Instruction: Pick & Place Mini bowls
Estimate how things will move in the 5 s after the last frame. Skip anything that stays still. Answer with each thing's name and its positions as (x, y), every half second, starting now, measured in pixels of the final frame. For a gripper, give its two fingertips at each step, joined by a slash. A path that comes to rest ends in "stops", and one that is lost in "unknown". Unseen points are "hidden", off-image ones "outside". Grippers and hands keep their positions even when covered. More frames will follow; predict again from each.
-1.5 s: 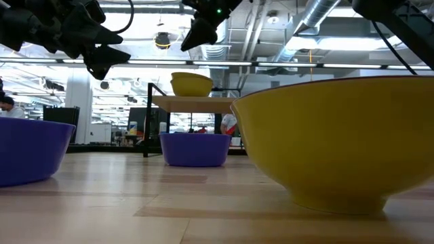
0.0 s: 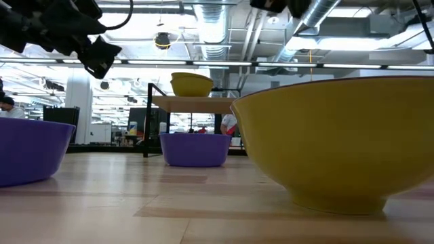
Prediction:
yellow bowl: (344, 141) (344, 141) (344, 141) (344, 141) (344, 141) (340, 140) (320, 138) (298, 133) (291, 144) stops
robot's left gripper: (120, 49)/(104, 30) (116, 47)/(100, 25) (102, 39)/(86, 10) stops
robot's right gripper: (308, 12)/(305, 14) outside outside outside outside outside/(415, 127) outside/(411, 124) (393, 116)/(389, 117) (388, 128)/(358, 130) (374, 127)/(327, 130) (396, 133)/(343, 137)

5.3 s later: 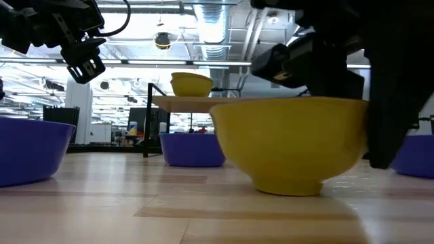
yellow bowl: (292, 144) (297, 119) (248, 55) (208, 7) (205, 24) (200, 42) (196, 53) (195, 63) (194, 69) (192, 72) (192, 73)
robot's left gripper: (102, 39)/(87, 10) (102, 40)/(87, 10) (102, 40)/(87, 10) (107, 42)/(92, 14) (117, 47)/(105, 20) (145, 46)/(135, 21) (152, 55)/(146, 33) stops
robot's right gripper: (390, 160)/(359, 159) (358, 114)/(357, 115) (281, 22)/(281, 22) (205, 6)/(205, 6) (202, 29)/(202, 29) (197, 43)/(197, 43) (197, 59)/(197, 59) (197, 73)/(197, 73) (199, 75)/(199, 75) (198, 75)/(196, 73) (199, 75)/(195, 70)

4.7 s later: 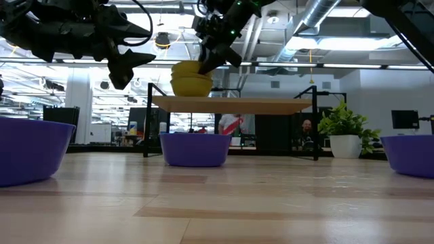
robot's right gripper: (199, 75)/(196, 72) (199, 75)/(195, 69) (198, 65)/(193, 59) (197, 51)/(193, 45) (201, 63)/(198, 57) (201, 66)/(198, 60) (210, 41)/(206, 36) (268, 24)/(259, 33) outside (348, 33)/(330, 46) (392, 104)/(378, 110)

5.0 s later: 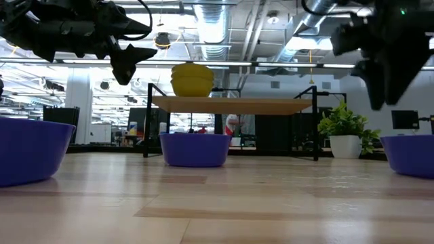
purple bowl: (426, 156) (426, 156) (425, 156) (424, 156) (424, 156) (415, 144) (368, 85) (312, 48) (282, 48) (264, 75) (263, 84)
robot's right gripper: (392, 104)/(378, 110) (416, 134)/(403, 135) (423, 152)/(413, 152) (411, 151)/(407, 152) (421, 167)/(418, 167) (417, 157)/(417, 157) (347, 103)/(347, 103) (302, 63)/(302, 63) (277, 59)/(277, 59) (265, 83)/(265, 83) (264, 91)/(264, 91)

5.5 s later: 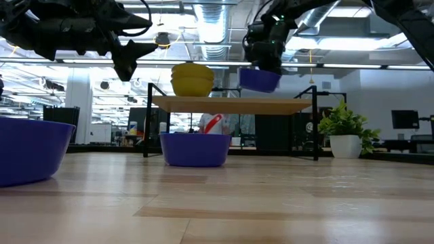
purple bowl: (259, 80) (259, 85) (260, 90) (257, 91) stops
robot's right gripper: (259, 89)/(259, 89) (260, 95)/(260, 95) (260, 99)/(260, 99) (258, 98)/(259, 100) (261, 97)/(261, 99) (255, 81)/(256, 82) (251, 46)/(251, 49) outside/(244, 3) (253, 23)/(249, 28) (255, 55)/(251, 60) (251, 58)/(245, 63)

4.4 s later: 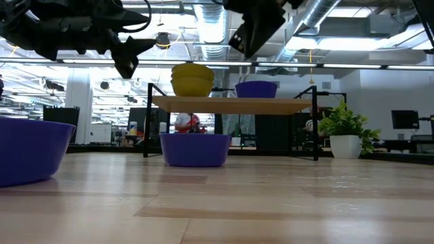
purple bowl: (195, 149) (195, 149) (195, 149) (195, 149) (195, 149) (195, 149) (195, 149) (193, 149) (197, 148) (201, 148) (200, 103)
robot's left gripper: (156, 41)/(146, 20) (157, 47)/(150, 28) (146, 39)/(134, 18) (126, 49)/(112, 28) (125, 52)/(111, 33) (125, 52)/(111, 33) (125, 52)/(111, 33) (125, 54)/(112, 35) (125, 55)/(112, 35) (126, 57)/(112, 38) (126, 61)/(113, 43)
robot's right gripper: (254, 51)/(249, 56) (253, 60)/(247, 65) (248, 57)/(242, 62) (231, 59)/(225, 62) (239, 99)/(232, 102) (231, 96)/(223, 98) (224, 101)/(216, 101) (224, 137)/(217, 137) (229, 165)/(221, 164) (226, 159)/(225, 159) (216, 110)/(216, 110)

